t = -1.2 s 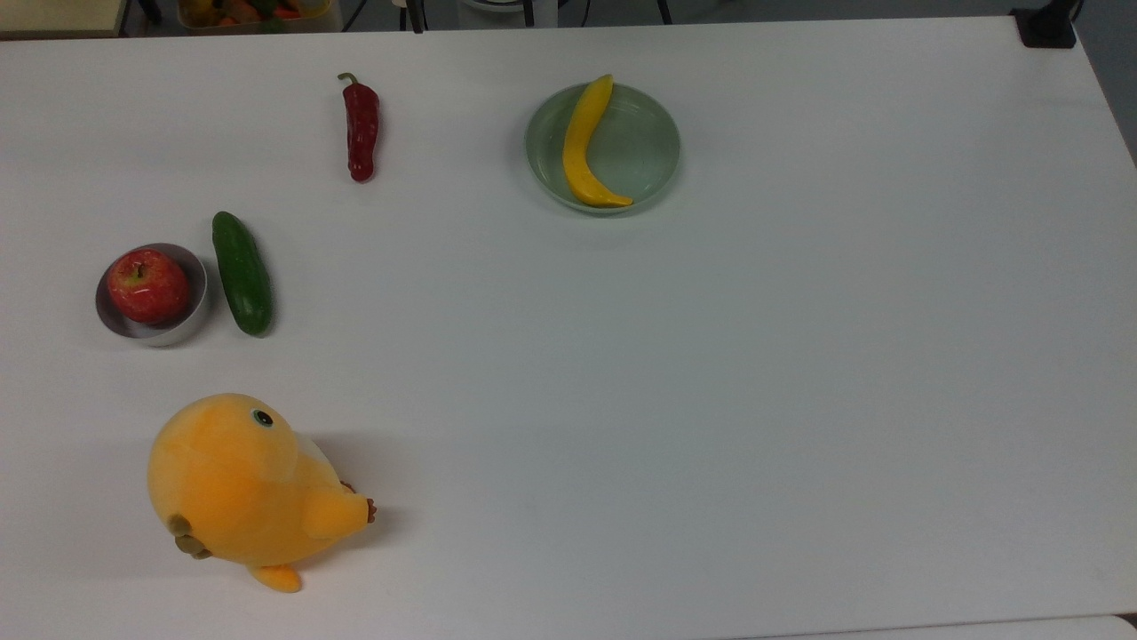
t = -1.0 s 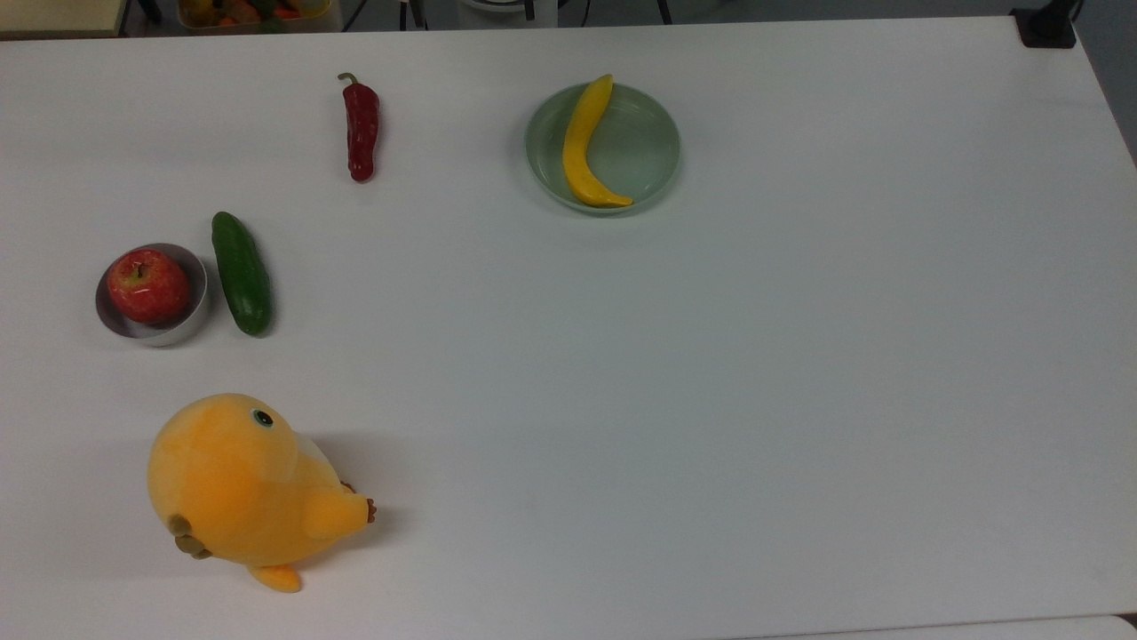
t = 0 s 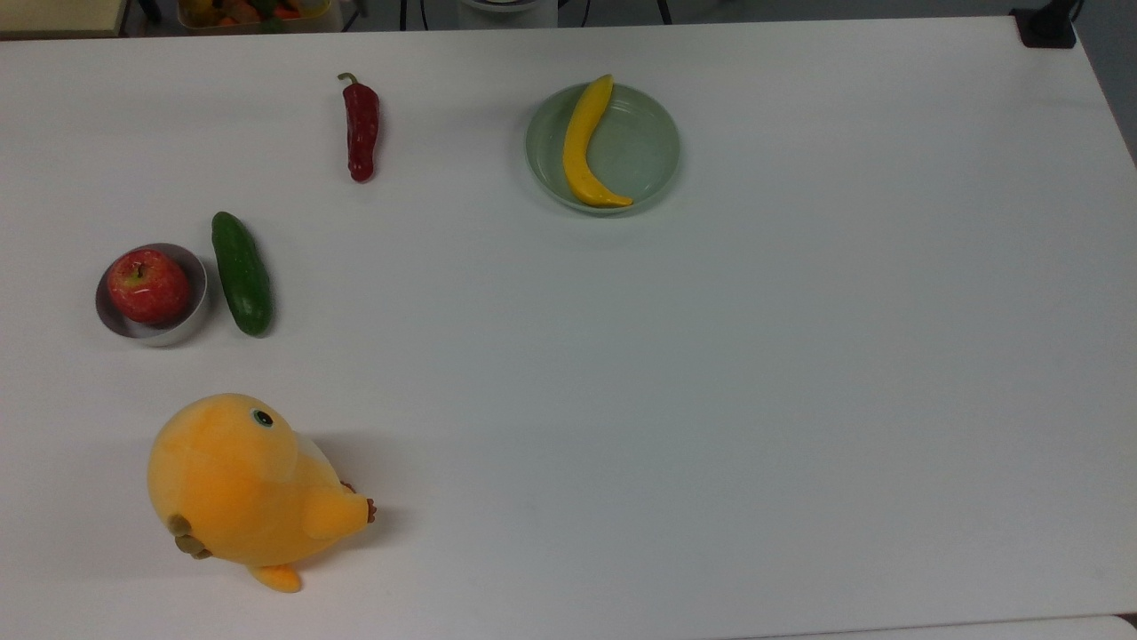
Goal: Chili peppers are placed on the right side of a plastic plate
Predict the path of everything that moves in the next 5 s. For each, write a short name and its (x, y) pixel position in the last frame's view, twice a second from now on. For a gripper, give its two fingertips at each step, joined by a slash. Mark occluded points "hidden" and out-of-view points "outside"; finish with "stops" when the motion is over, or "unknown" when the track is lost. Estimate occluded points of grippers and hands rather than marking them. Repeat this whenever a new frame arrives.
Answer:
red chili pepper: (361, 130) (361, 130) (361, 130) (361, 130) (359, 130) (355, 125) (360, 97) (452, 102) (491, 112) (492, 122) (489, 128)
black two-finger gripper: outside (325, 71)/(410, 64) (316, 113)/(396, 107) (314, 132)/(391, 128) (331, 140)/(386, 135) (339, 136)/(375, 134) (346, 106)/(381, 103) (436, 111)/(470, 106) (475, 121)/(510, 115) (469, 126)/(526, 116) (454, 108)/(539, 99)

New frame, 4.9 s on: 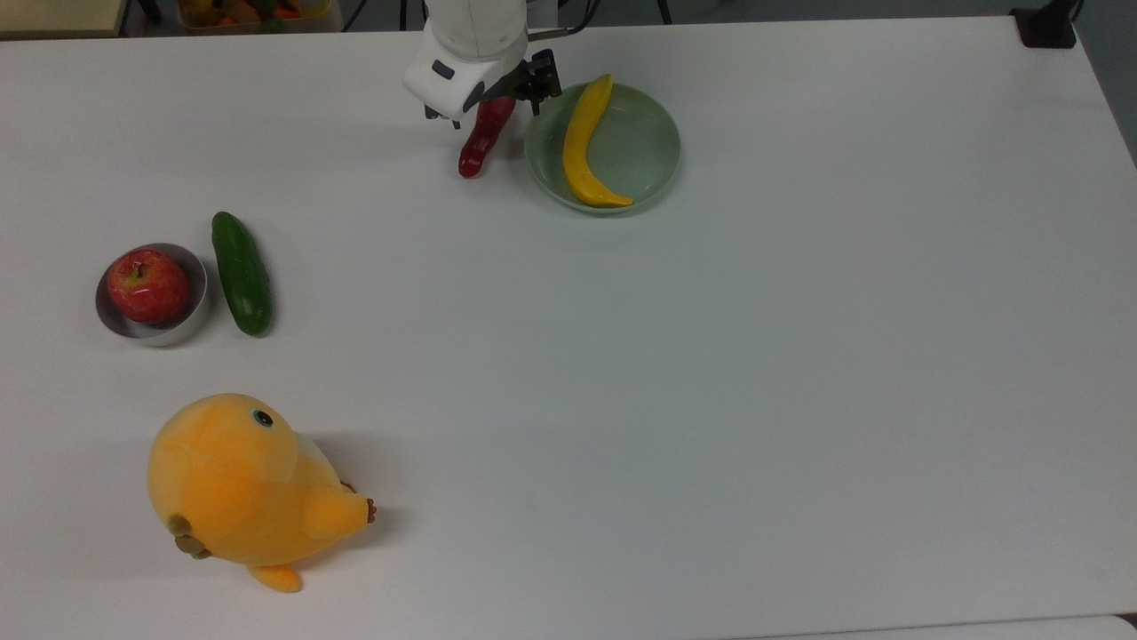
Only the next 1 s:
black two-finger gripper: (457, 128)/(537, 114) (446, 56)/(547, 61) outside

